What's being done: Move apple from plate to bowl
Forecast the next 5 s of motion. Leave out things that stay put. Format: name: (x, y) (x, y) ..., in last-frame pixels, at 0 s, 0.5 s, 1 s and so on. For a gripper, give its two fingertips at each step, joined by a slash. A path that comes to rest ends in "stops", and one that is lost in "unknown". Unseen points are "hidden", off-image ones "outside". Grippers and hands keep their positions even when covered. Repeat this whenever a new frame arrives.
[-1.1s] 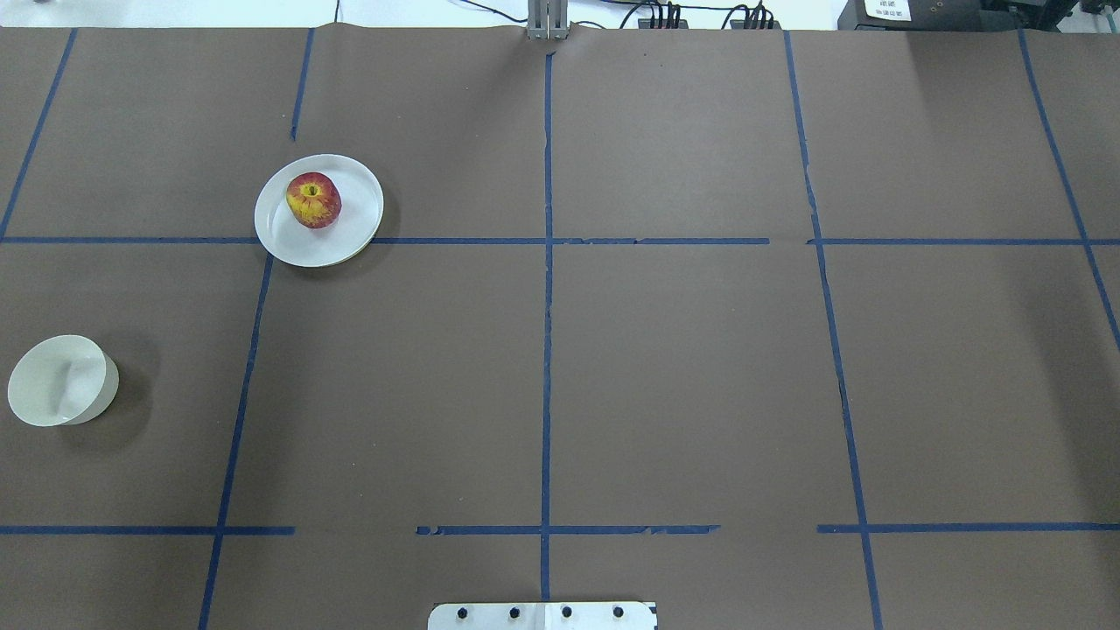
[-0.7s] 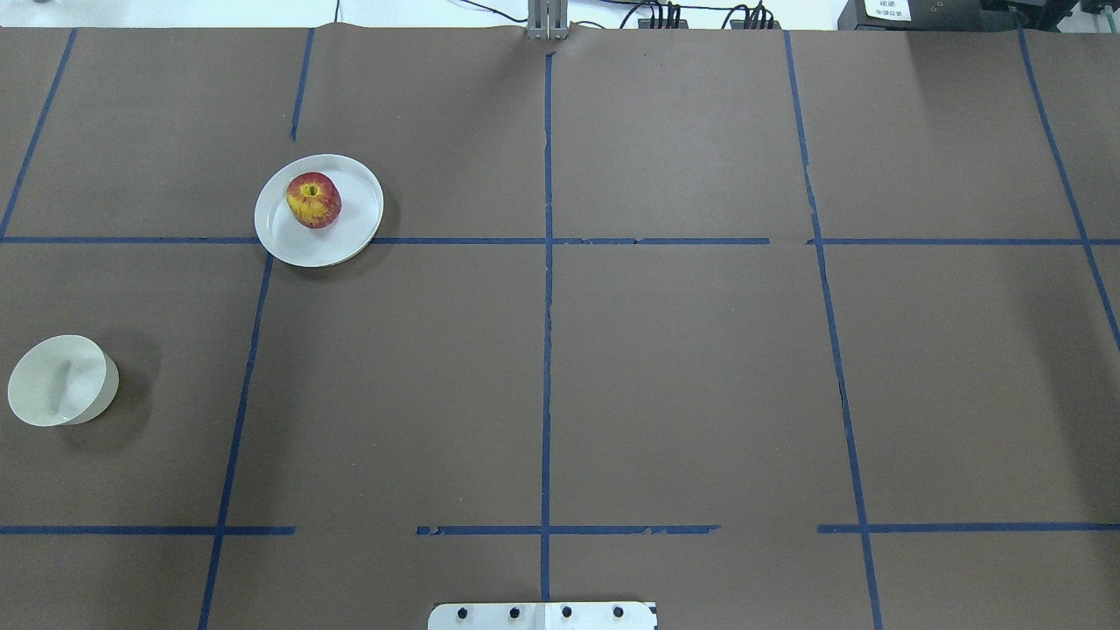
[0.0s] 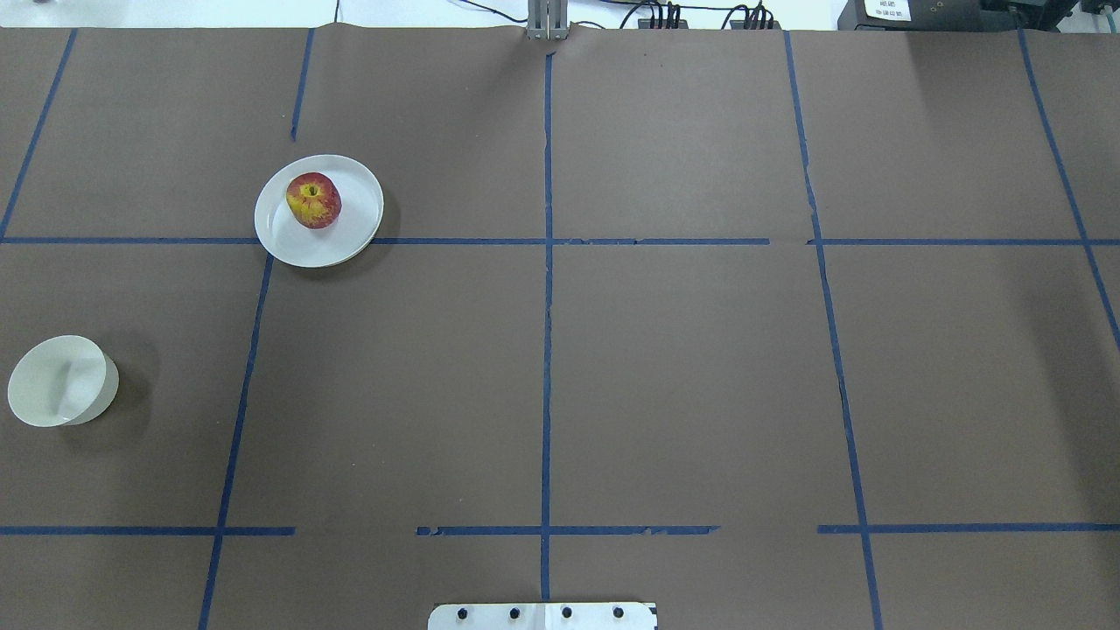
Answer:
red and yellow apple: (313, 200) (313, 200) (313, 200) (313, 200) (313, 200) (313, 200) (317, 200) (295, 165) (205, 165) (62, 236) (6, 305)
robot's left gripper: outside outside/(68, 141) (194, 155)/(260, 152) (260, 185)/(323, 180) (283, 209)/(344, 202) (288, 211)/(347, 205) (292, 206)/(347, 201) (278, 176)/(324, 171) (191, 160)/(244, 161) (47, 237)/(106, 245) outside/(39, 310)

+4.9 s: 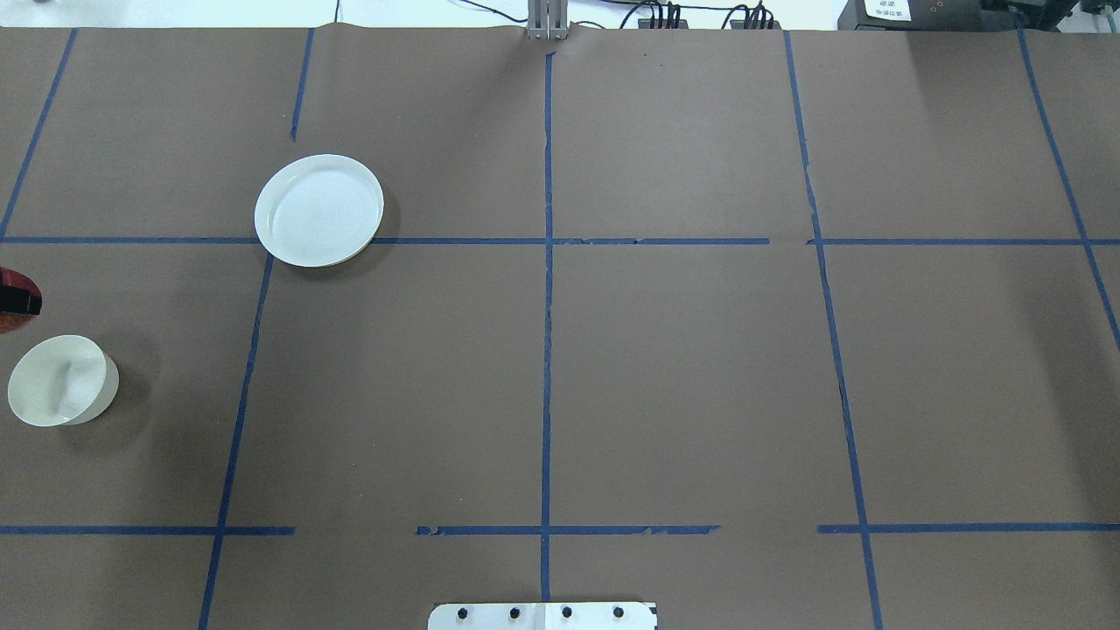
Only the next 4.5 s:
red and yellow apple: (2, 299) (30, 341) (56, 375) (59, 380) stops
robot's left gripper: outside/(40, 305) (23, 349)/(74, 349) (42, 378)/(93, 377) (39, 383)/(90, 381) (31, 380)/(97, 378) (1, 359)/(68, 364) outside outside outside outside

